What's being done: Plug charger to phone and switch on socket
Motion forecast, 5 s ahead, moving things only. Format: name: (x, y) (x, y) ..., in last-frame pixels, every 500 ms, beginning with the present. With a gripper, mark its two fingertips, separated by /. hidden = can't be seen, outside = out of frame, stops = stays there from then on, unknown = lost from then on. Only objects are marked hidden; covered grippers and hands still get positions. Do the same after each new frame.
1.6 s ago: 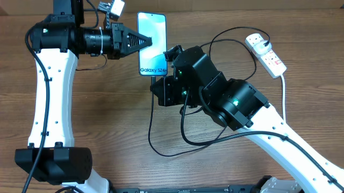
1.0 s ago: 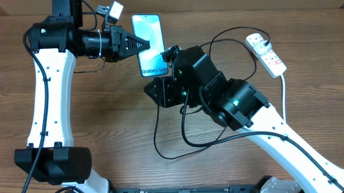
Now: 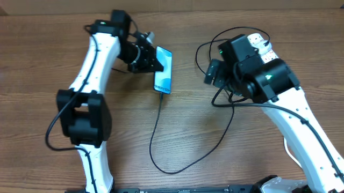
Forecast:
blue-screen smartphone: (163, 70) (164, 77) (163, 81) (162, 83) stops
robot's left gripper: (162, 70)/(162, 70) (166, 82)/(166, 82) (163, 80)/(164, 80) (157, 81)/(162, 81) (146, 84)/(158, 83) (131, 51)/(147, 49) (105, 29)/(136, 26) stops
robot's right gripper: (212, 74)/(241, 84) (213, 71)/(242, 81) (212, 71)/(241, 81) (212, 71)/(241, 81) (213, 74)/(242, 84) (230, 77)/(259, 87) (282, 26)/(306, 43) (286, 31)/(310, 45) (279, 49)/(300, 61) (279, 49)/(298, 62) (276, 50)/(296, 63)

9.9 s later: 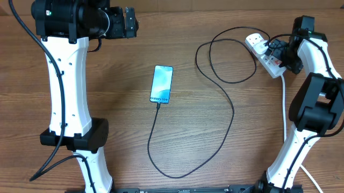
robot's right gripper: (270, 55)/(290, 67) (305, 27)/(332, 46) (286, 60)/(314, 78) (277, 93)/(307, 108) (281, 124)/(314, 138) (279, 128)/(313, 142) (279, 129)/(313, 143) (270, 110)/(304, 115) (245, 110)/(275, 104) (238, 110)/(267, 103) (235, 112)/(263, 102)

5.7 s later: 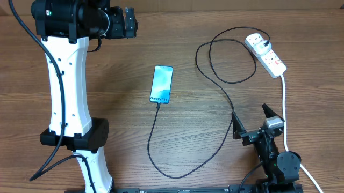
robot's left gripper: (103, 30)/(135, 27) (103, 30)/(135, 27) (103, 30)/(135, 27) (103, 30)/(135, 27) (103, 30)/(135, 27) (103, 31)/(135, 28) (94, 64)/(126, 61) (84, 91)/(118, 89) (79, 106)/(113, 105) (76, 110)/(108, 107) (81, 110)/(111, 108)

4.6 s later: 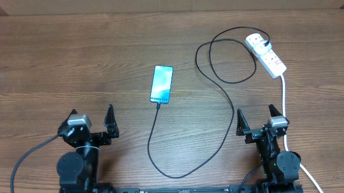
robot's left gripper: (77, 110)/(109, 107) (82, 111)/(112, 108) (84, 111)/(114, 109) (88, 115)/(117, 113) stops

